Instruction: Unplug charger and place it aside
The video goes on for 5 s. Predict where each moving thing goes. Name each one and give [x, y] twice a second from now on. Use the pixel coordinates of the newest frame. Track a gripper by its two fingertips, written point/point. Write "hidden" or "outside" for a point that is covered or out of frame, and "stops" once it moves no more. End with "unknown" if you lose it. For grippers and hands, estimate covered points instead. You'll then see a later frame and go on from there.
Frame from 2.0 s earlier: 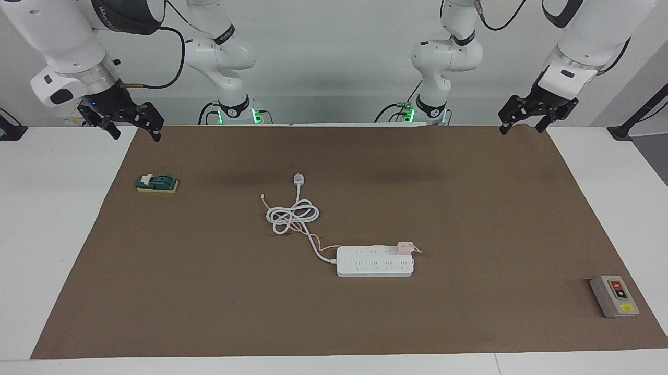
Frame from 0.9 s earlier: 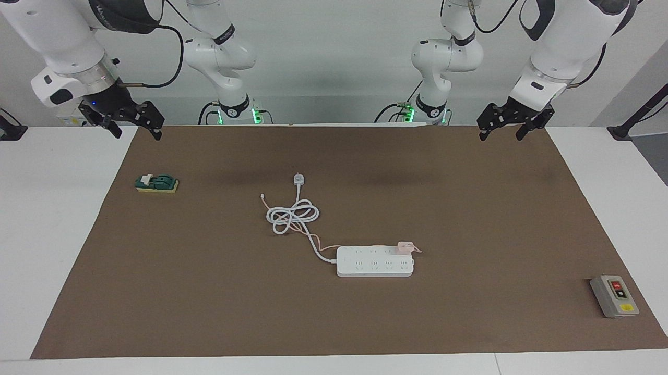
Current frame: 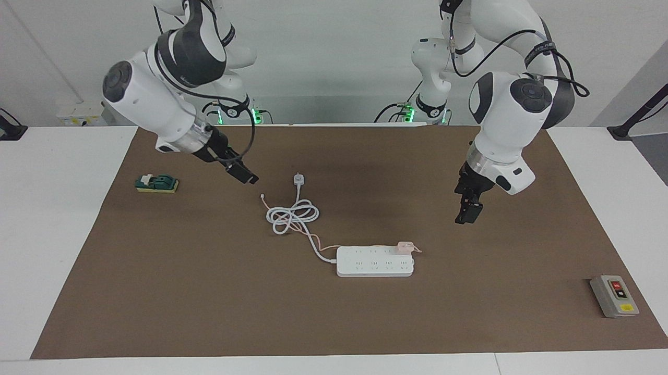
pink charger with cable: [405, 248] [405, 248] [405, 248] [405, 248] [405, 248] [405, 248] [405, 248] [405, 248] [405, 248] [406, 244] [411, 228]
robot's left gripper: [461, 221]/[459, 194] [451, 228]/[442, 200] [424, 235]/[416, 207] [424, 248]/[415, 219] [419, 257]/[410, 227] [406, 260]/[398, 232] [406, 258]/[399, 235] [403, 252]/[401, 244] [403, 252]/[401, 243] [404, 250]/[402, 241] [407, 235]/[408, 226]
robot's right gripper: [240, 161]/[255, 180] [294, 190]/[301, 216] [330, 217]/[333, 245] [346, 237]/[349, 265] [349, 242]/[353, 270] [349, 244]/[354, 272] [349, 248]/[354, 276] stops

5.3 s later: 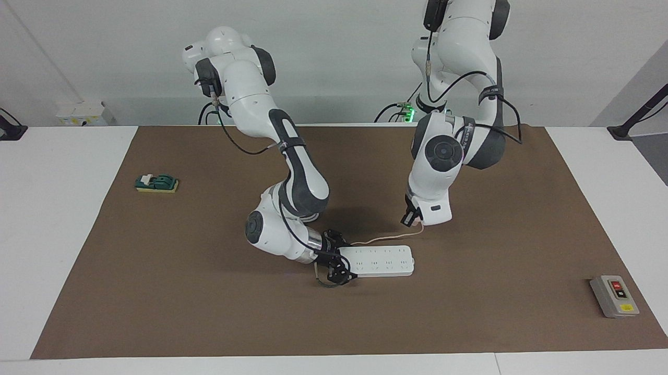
pink charger with cable: [414, 219] [448, 194] [472, 176] [464, 173] [462, 173] [463, 183] stops
robot's left gripper: [409, 221]/[414, 213] [446, 191]/[454, 187] [470, 173]/[476, 174] [462, 171]/[467, 174] [460, 168]/[464, 171] [462, 163]/[475, 172] [477, 159]/[495, 165] [499, 142]/[522, 140] [510, 127]/[540, 122] [489, 139]/[522, 137] [487, 143]/[521, 142]
robot's right gripper: [350, 250]/[355, 276] [354, 248]/[359, 275] [334, 237]/[340, 266] [282, 204]/[290, 232] [194, 177]/[218, 190] [136, 165]/[173, 166] [117, 127]/[158, 124] [122, 123]/[162, 120] [124, 128]/[164, 126] stops

